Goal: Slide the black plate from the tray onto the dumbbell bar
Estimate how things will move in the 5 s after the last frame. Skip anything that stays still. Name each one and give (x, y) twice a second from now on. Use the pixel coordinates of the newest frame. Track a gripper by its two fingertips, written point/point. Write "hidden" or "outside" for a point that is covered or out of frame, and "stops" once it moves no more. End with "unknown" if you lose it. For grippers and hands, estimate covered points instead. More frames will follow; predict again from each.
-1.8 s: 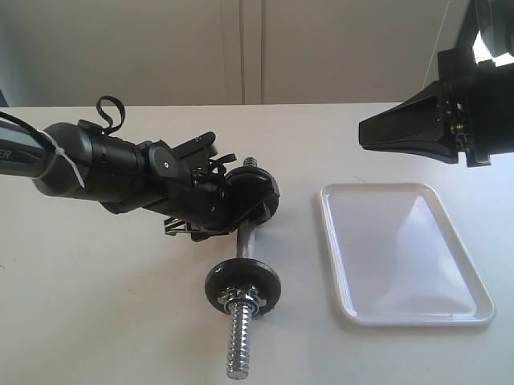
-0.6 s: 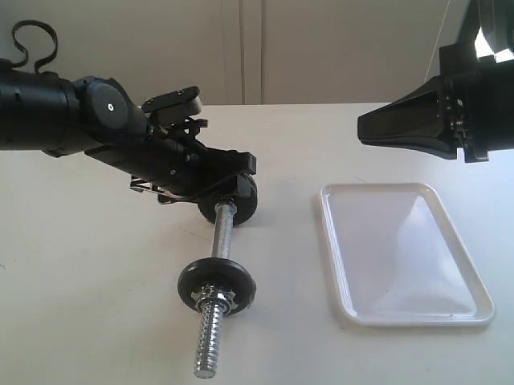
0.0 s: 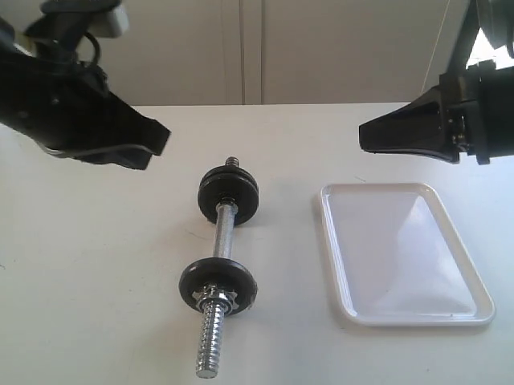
robot's left gripper: (139, 153)/(143, 154) (36, 136)/(40, 136) (19, 159)/(23, 159) outside outside outside outside outside outside outside outside
robot's right gripper: (356, 139)/(356, 139) (421, 123)/(421, 123) (425, 123)/(425, 123) stops

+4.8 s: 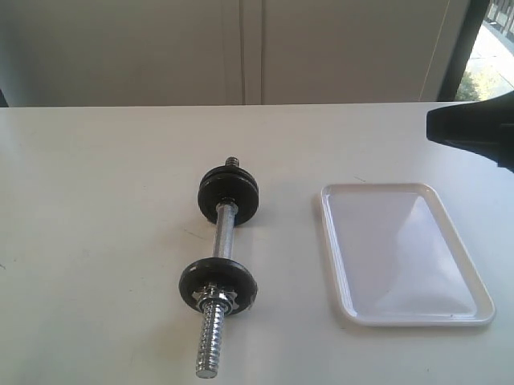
robot's right gripper: (426, 124)/(426, 124) (426, 124)/(426, 124) (426, 124)/(426, 124) (426, 124)/(426, 124) (426, 124)/(426, 124) (426, 124)/(426, 124) (426, 124)/(426, 124) (426, 124)/(426, 124) (460, 97)/(460, 97) (495, 83)/(495, 83) (506, 204)/(506, 204)

